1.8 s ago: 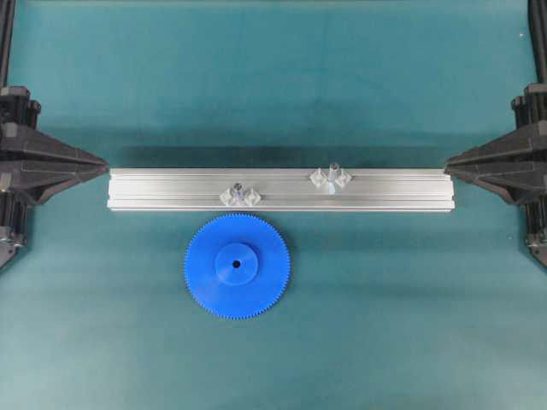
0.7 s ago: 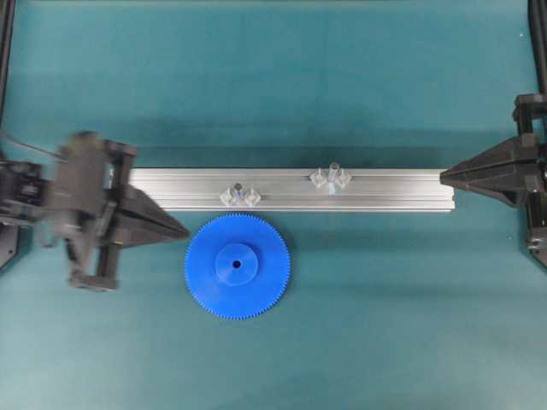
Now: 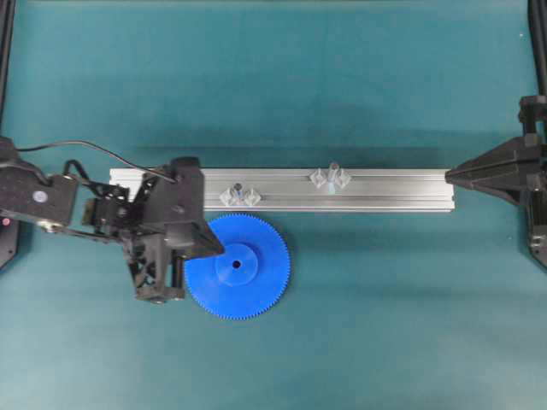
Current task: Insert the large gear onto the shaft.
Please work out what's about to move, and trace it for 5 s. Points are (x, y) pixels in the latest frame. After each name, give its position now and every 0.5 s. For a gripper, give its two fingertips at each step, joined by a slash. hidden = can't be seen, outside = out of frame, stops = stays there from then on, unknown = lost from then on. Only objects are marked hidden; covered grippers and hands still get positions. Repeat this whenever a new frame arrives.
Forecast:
left gripper: (225, 249)/(224, 253) (237, 254)/(236, 258) (240, 252)/(238, 261) (241, 248)/(235, 274) (244, 236)/(232, 292) (244, 235)/(232, 294) (244, 233)/(232, 292) (244, 232)/(232, 290) (243, 231)/(233, 289) (243, 234)/(233, 289) (243, 237)/(233, 289)

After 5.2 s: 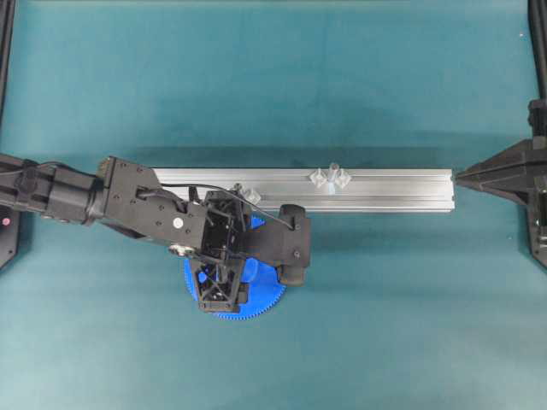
large blue gear: (237, 266) (237, 266) (236, 266) (235, 266) (235, 266) (236, 266) (237, 267) (239, 268) (242, 269) (253, 259) (269, 232)
left gripper: (243, 238)/(233, 290) (241, 243)/(233, 287) (239, 245)/(231, 286) (238, 245)/(231, 286) (239, 245)/(231, 286) (239, 245)/(232, 286) (240, 245)/(232, 287) (243, 246)/(235, 288) (245, 247)/(238, 290) (256, 237)/(249, 280) (271, 208)/(267, 254)

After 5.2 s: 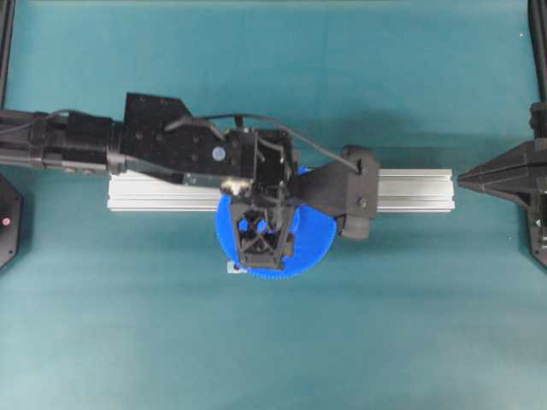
large blue gear: (275, 220) (305, 189) (329, 173) (340, 167) (339, 163) (336, 163) stops
left gripper: (277, 196)/(273, 243) (305, 165)/(305, 213) (328, 148)/(329, 196) (338, 142)/(341, 189) (338, 139)/(340, 185) (335, 140)/(337, 185) (333, 143)/(335, 187) (332, 142)/(335, 187) (332, 140)/(334, 184) stops

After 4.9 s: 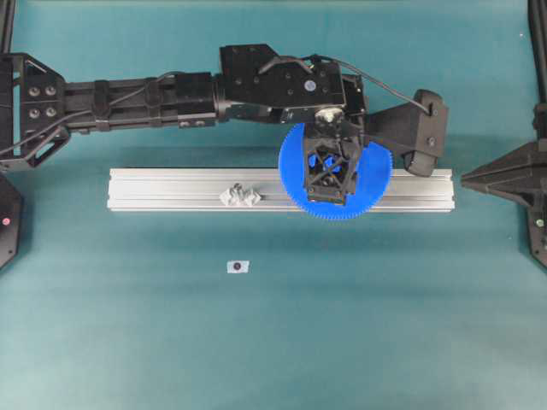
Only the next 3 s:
large blue gear: (335, 163) (332, 174) stops
left gripper: (333, 139)/(336, 184) (332, 130)/(336, 186) (332, 129)/(336, 187) (333, 128)/(336, 186) (339, 122)/(342, 183) (343, 119)/(347, 183) (342, 124)/(345, 187)

